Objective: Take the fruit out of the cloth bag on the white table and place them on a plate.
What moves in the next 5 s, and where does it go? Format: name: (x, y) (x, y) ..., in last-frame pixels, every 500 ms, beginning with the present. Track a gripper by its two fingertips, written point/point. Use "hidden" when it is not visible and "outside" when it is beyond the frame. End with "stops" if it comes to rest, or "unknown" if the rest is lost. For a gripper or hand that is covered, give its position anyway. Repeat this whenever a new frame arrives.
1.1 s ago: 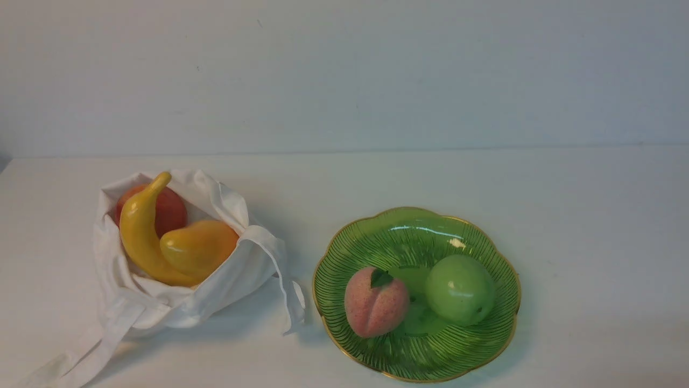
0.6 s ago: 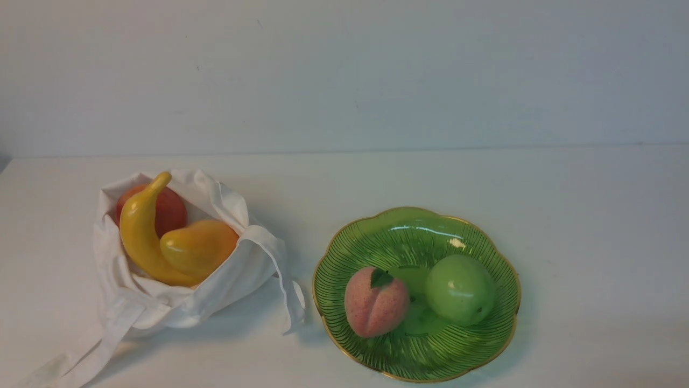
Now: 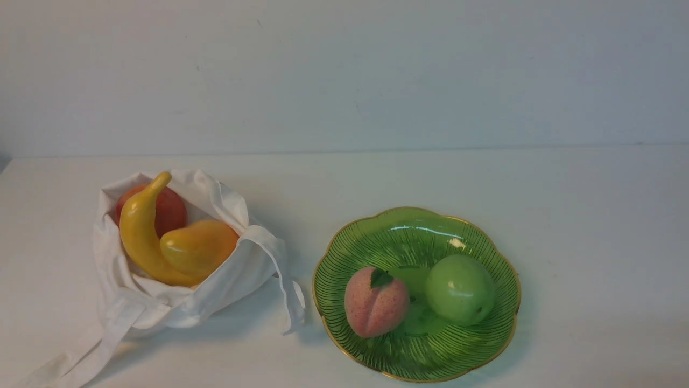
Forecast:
yellow banana: (149, 240) (149, 240) (149, 240) (149, 240) (149, 240) (139, 226) (129, 210) (119, 194) (272, 191) (412, 195) (398, 245)
yellow-orange mango: (199, 247) (199, 247) (199, 247) (199, 247) (199, 247) (209, 238) (219, 229) (230, 220) (220, 233) (211, 246) (211, 246)
pink peach: (377, 302) (377, 302) (377, 302) (377, 302) (377, 302) (377, 302) (377, 302) (377, 302) (377, 302) (380, 304) (403, 324)
robot's left gripper: outside (38, 359)/(38, 359) outside (108, 213)/(108, 213) (129, 190)/(140, 191) (121, 184)/(175, 189) (138, 201)/(160, 203) (97, 149)/(122, 153) (217, 80)/(241, 80) (379, 141)/(400, 142) (367, 175)/(406, 178)

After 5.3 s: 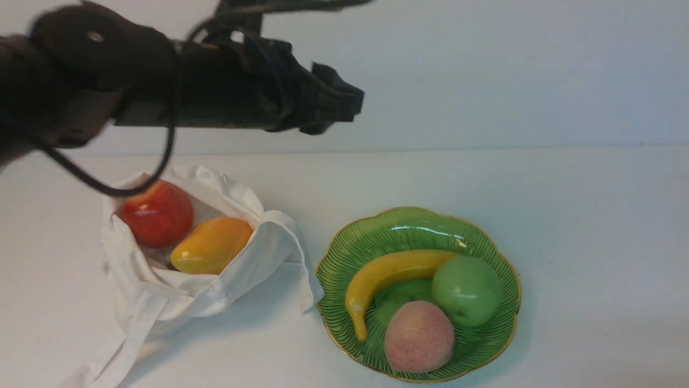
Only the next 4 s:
green apple: (466, 291) (454, 285) (448, 285) stops
robot's left gripper: (342, 97)/(364, 102) (91, 162)/(91, 162) outside outside outside stops

